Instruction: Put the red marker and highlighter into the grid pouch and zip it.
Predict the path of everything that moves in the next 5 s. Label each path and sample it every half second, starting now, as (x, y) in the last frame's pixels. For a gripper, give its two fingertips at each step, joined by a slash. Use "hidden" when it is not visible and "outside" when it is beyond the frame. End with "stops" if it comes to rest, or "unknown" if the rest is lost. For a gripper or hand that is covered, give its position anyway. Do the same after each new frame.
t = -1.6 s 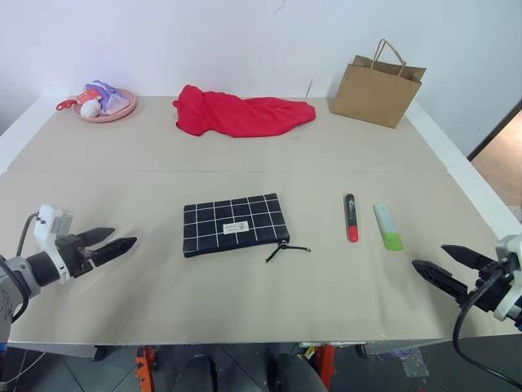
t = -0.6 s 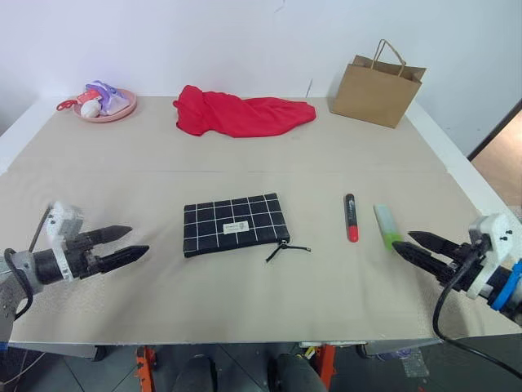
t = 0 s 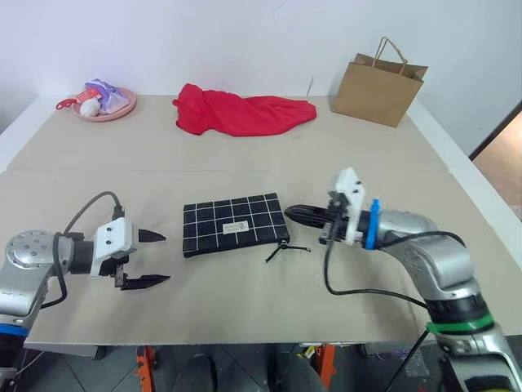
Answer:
black grid pouch: (235, 225) (235, 223) (235, 222) (235, 221) (237, 221) (247, 223) (246, 206) (249, 190) (253, 190) stops
left gripper: (166, 238)/(170, 277) (176, 229)/(180, 267) (186, 220)/(189, 256) (195, 214)/(197, 247) (202, 223)/(204, 241) (210, 234)/(210, 238) (215, 225)/(216, 230) (217, 204)/(219, 208) (223, 205)/(225, 209) stops
right gripper: (287, 209)/(285, 212) (280, 217)/(277, 220) (272, 224)/(270, 227) (266, 230)/(263, 234) (266, 230)/(264, 234) (274, 212)/(268, 219) (301, 149)/(283, 169) (307, 184)/(288, 204) (285, 191)/(265, 209) (269, 196)/(255, 209) (250, 204)/(242, 213)

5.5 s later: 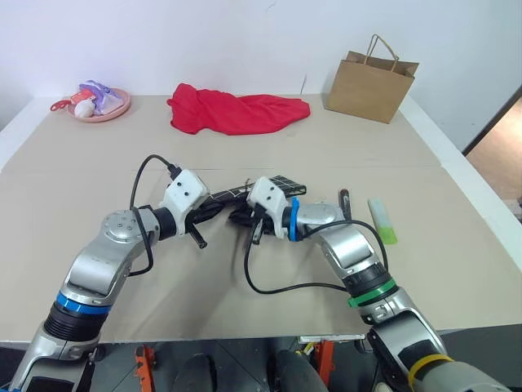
black grid pouch: (255, 193) (258, 191) (257, 199) (262, 200) (265, 198) (268, 201) (272, 203) stops
green highlighter: (388, 227) (388, 227) (388, 226) (386, 223) (387, 219) (340, 210) (335, 212) (333, 215) (336, 220) (338, 219) (320, 212)
left gripper: (223, 203)/(224, 207) (226, 205)/(228, 209) (224, 213)/(226, 217) (227, 213)/(229, 218) (231, 211)/(232, 215) (232, 212)/(234, 216) (236, 216)/(237, 220) stops
right gripper: (232, 213)/(228, 216) (252, 215)/(243, 236) (357, 206)/(336, 232) (391, 224)/(368, 233) (399, 223)/(383, 231) (354, 207)/(345, 225) (348, 208)/(341, 226) (346, 210)/(340, 229) (349, 215)/(342, 233) (352, 215)/(344, 233) (333, 207)/(326, 223)

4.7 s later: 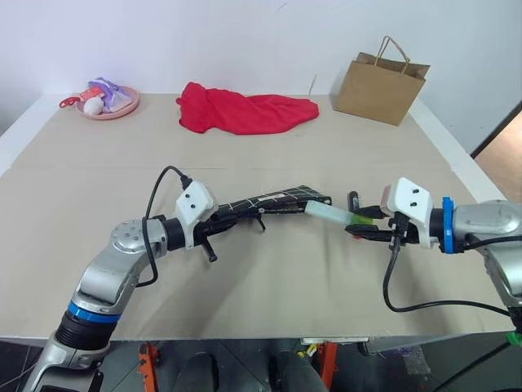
black grid pouch: (273, 203) (272, 203) (271, 202) (270, 201) (270, 205) (270, 208) (271, 211) (273, 213) stops
red and black marker: (352, 218) (352, 218) (352, 218) (352, 218) (351, 218) (349, 218) (346, 218) (340, 225) (334, 218) stops
green highlighter: (339, 215) (308, 210) (288, 209) (269, 209) (264, 210) hidden hidden hidden hidden hidden hidden
left gripper: (237, 216)/(239, 220) (237, 220)/(238, 225) (237, 220)/(239, 224) (238, 219)/(240, 223) (236, 221)/(237, 225) (235, 221)/(237, 226) (235, 221)/(237, 226) (235, 222)/(237, 227) (237, 224)/(239, 229) stops
right gripper: (353, 212)/(345, 229) (320, 203)/(314, 220) (333, 194)/(324, 218) (346, 185)/(334, 217) (360, 200)/(344, 227) (361, 206)/(349, 229) (362, 213)/(355, 231) (356, 223)/(352, 237) (351, 216)/(346, 231) stops

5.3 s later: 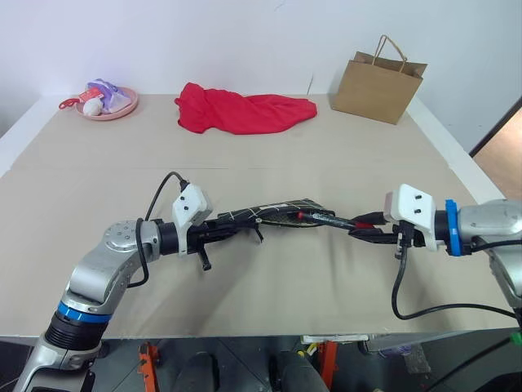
black grid pouch: (275, 214) (265, 212) (268, 211) (267, 203) (269, 210) (272, 211) (273, 211) (276, 213) (279, 216) stops
red and black marker: (335, 221) (301, 217) (292, 214) (284, 203) (284, 210) (290, 209) (290, 210) hidden hidden hidden hidden
left gripper: (239, 225)/(241, 230) (240, 226)/(242, 231) (241, 227)/(243, 232) (243, 227)/(244, 232) (242, 227)/(244, 231) (244, 224)/(246, 228) (245, 224)/(246, 228) (245, 224)/(246, 228) (245, 223)/(246, 227) (244, 223)/(246, 227) (246, 217)/(247, 221)
right gripper: (352, 219)/(347, 234) (316, 212)/(313, 226) (305, 205)/(302, 219) (307, 194)/(304, 223) (304, 241)/(297, 267) (253, 226)/(247, 248) (256, 227)/(254, 234) (265, 224)/(264, 230) (256, 225)/(255, 230) (245, 231)/(244, 235) (248, 230)/(247, 235)

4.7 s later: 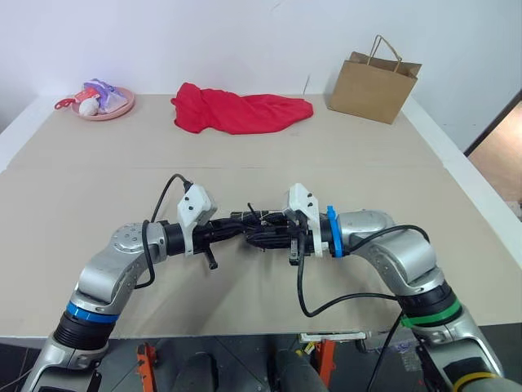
black grid pouch: (281, 221) (281, 215) (282, 204) (282, 193) (286, 191) (289, 193) (288, 194) (287, 193) (287, 193) (289, 196) (279, 205)
left gripper: (245, 224)/(246, 228) (246, 213)/(248, 217) (252, 200)/(253, 204) (254, 195)/(255, 199) (251, 190)/(253, 195) (248, 188)/(250, 193) (246, 189)/(248, 194) (244, 190)/(246, 194) (244, 190)/(246, 194) (244, 192)/(246, 197) (239, 205)/(243, 215)
right gripper: (246, 234)/(245, 239) (250, 228)/(248, 233) (251, 219)/(249, 223) (253, 209)/(250, 214) (255, 199)/(250, 210) (258, 198)/(251, 211) (262, 203)/(254, 214) (259, 206)/(254, 212) (263, 202)/(260, 206) (280, 204)/(277, 210) (320, 217)/(311, 232)

